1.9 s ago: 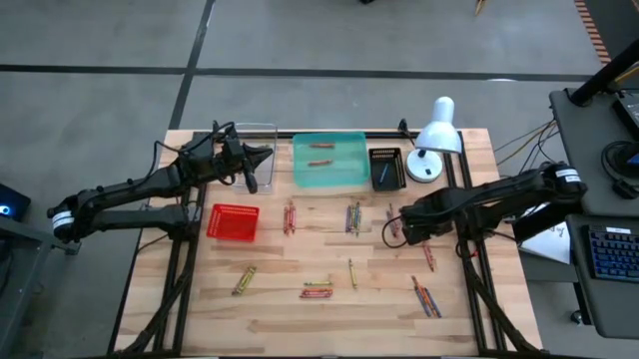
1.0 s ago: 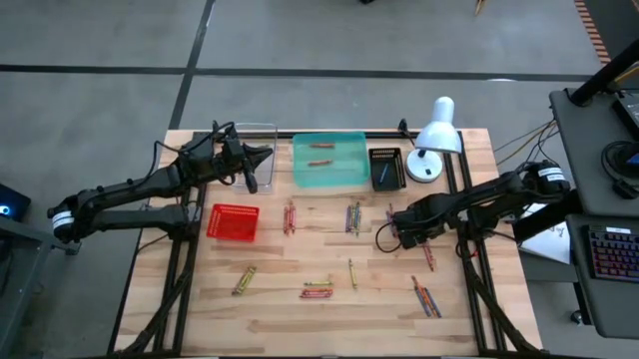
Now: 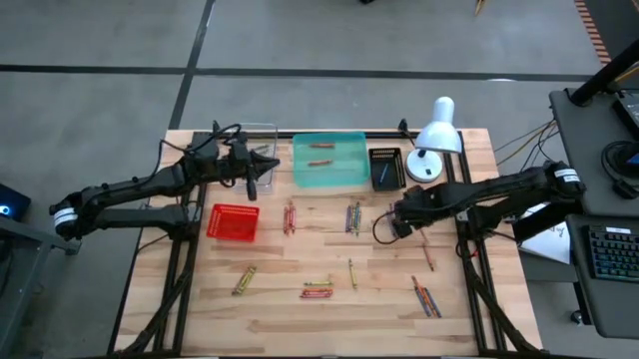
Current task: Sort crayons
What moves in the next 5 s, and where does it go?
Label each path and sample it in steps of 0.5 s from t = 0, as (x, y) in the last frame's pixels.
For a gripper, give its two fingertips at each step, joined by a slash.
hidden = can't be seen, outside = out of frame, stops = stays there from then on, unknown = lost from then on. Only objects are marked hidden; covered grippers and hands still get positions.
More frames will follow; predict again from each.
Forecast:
red crayon: (419, 230) (366, 210) (323, 194) (308, 190) (308, 190) hidden hidden (238, 210) (236, 228) stops
robot's left gripper: (280, 162)/(280, 162) (299, 182)/(298, 184) (310, 187)/(308, 193) (314, 193)/(312, 199) (313, 196)/(313, 197) (306, 196)/(306, 196) (274, 194)/(274, 194) (231, 209)/(231, 209) (227, 223)/(227, 225) (235, 213)/(236, 216) (278, 189)/(278, 192)
robot's right gripper: (413, 220)/(414, 219) (349, 198)/(350, 198) (321, 190)/(321, 189) (305, 185)/(305, 185) (305, 184)/(305, 184) (316, 182)/(316, 181) (326, 187)/(326, 186) (328, 191)/(328, 190) (328, 191)/(328, 191) (329, 192)/(329, 191) (339, 199)/(339, 199)

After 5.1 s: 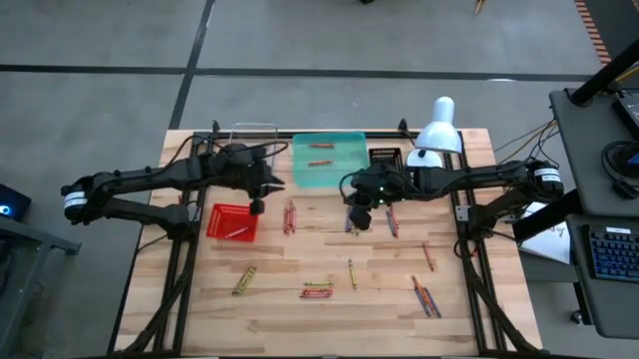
red crayon: (428, 257) (428, 257) (428, 257) (428, 257) (428, 257) (428, 257) (428, 257) (427, 259) (410, 251) (378, 231) (347, 211)
robot's left gripper: (285, 184)/(285, 187) (300, 181)/(300, 184) (304, 180)/(304, 184) (305, 179)/(305, 183) (305, 179)/(305, 182) (305, 179)/(305, 182) (305, 179)/(305, 182) (307, 178)/(307, 181) (316, 189)/(315, 193) (325, 201)/(322, 207) (329, 200)/(327, 206)
robot's right gripper: (344, 202)/(344, 202) (379, 217)/(379, 217) (391, 219)/(391, 219) (422, 242)/(423, 242) (426, 246)/(426, 245) (427, 249)/(433, 245) (422, 252)/(428, 248) (423, 251)/(425, 250) (402, 242)/(402, 242) (341, 205)/(341, 205) (326, 195)/(326, 195)

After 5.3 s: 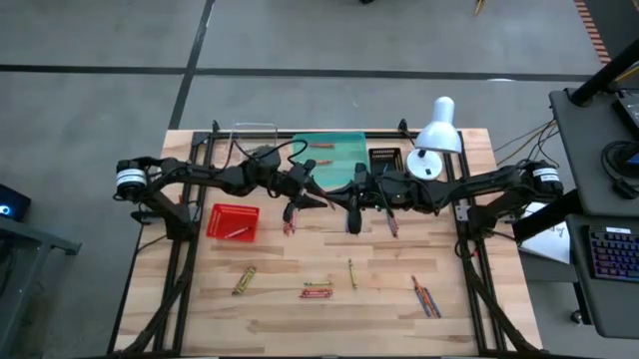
red crayon: (327, 199) (322, 199) (316, 199) (301, 199) (257, 203) (240, 218) (235, 228) stops
robot's left gripper: (330, 198)/(328, 205) (331, 195)/(329, 200) (329, 199)/(329, 199) (306, 200)/(306, 200) (258, 203)/(258, 204) (228, 213)/(229, 213) (225, 216)/(226, 218) (253, 201)/(253, 203) (279, 159)/(279, 162) (285, 144)/(286, 147) (287, 144)/(287, 147)
robot's right gripper: (325, 196)/(325, 195) (324, 193)/(324, 192) (325, 192)/(325, 192) (328, 193)/(328, 192) (328, 195)/(328, 194) (328, 191)/(328, 191) (330, 191)/(330, 191) (331, 193)/(331, 193) (343, 159)/(343, 158) (350, 176)/(351, 176) (373, 210)/(373, 210)

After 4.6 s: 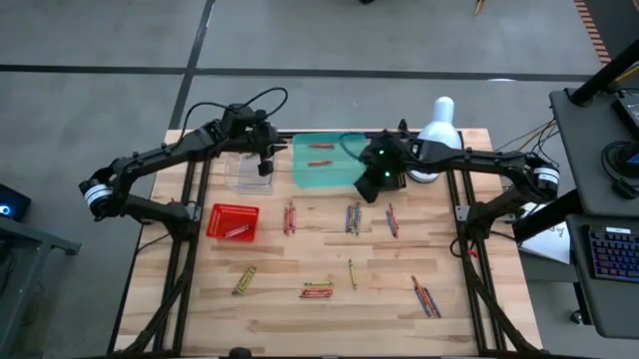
robot's right gripper: (354, 185)/(355, 185) (385, 219)/(385, 219) (429, 269)/(429, 268) (431, 295)/(432, 294) (433, 283)/(433, 283) (436, 298)/(440, 296) (434, 299)/(441, 294) (430, 294)/(437, 289) (433, 291)/(440, 286) (438, 294)/(442, 289) (439, 290)/(443, 285)

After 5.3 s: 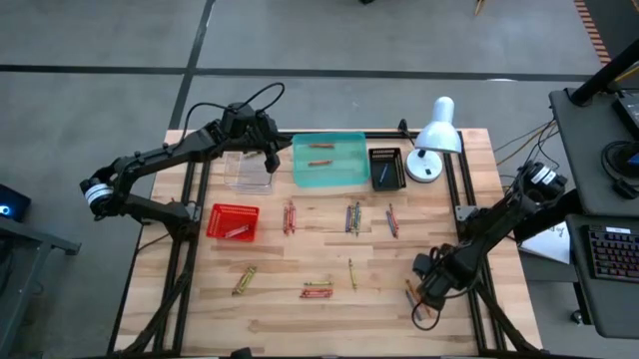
robot's left gripper: (291, 141)/(291, 143) (291, 141)/(292, 143) (294, 144)/(294, 147) (295, 143)/(296, 145) (295, 144)/(296, 146) (295, 144)/(296, 146) (295, 144)/(295, 146) (295, 144)/(295, 146) (294, 150)/(295, 152) (295, 178)/(296, 180) (292, 204)/(293, 205)
robot's right gripper: (435, 286)/(437, 280) (435, 282)/(435, 281) (417, 259)/(417, 259) (357, 199)/(357, 199) (373, 146)/(373, 146) (377, 159)/(378, 159) (377, 159)/(377, 159) (376, 159)/(378, 158) (371, 158)/(373, 157) (363, 163)/(365, 161) (359, 170)/(361, 168)

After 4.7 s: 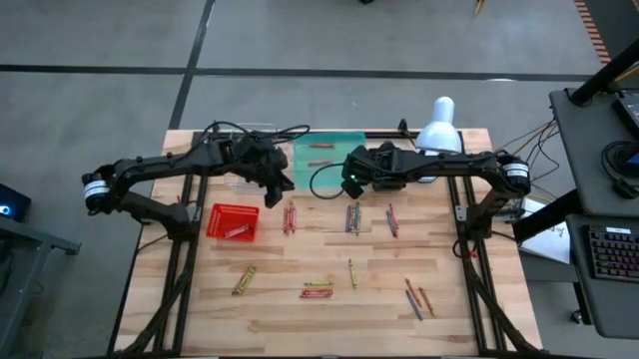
robot's left gripper: (293, 186)/(293, 188) (286, 219)/(287, 221) (268, 252)/(269, 254) (261, 269)/(262, 271) (249, 284)/(250, 286) (252, 283)/(253, 286) (250, 277)/(253, 284) stops
robot's right gripper: (361, 167)/(363, 165) (359, 172)/(361, 170) (357, 178)/(359, 176) (354, 178)/(355, 176) (354, 178)/(355, 176) (353, 180)/(354, 178) (352, 186)/(354, 184) stops

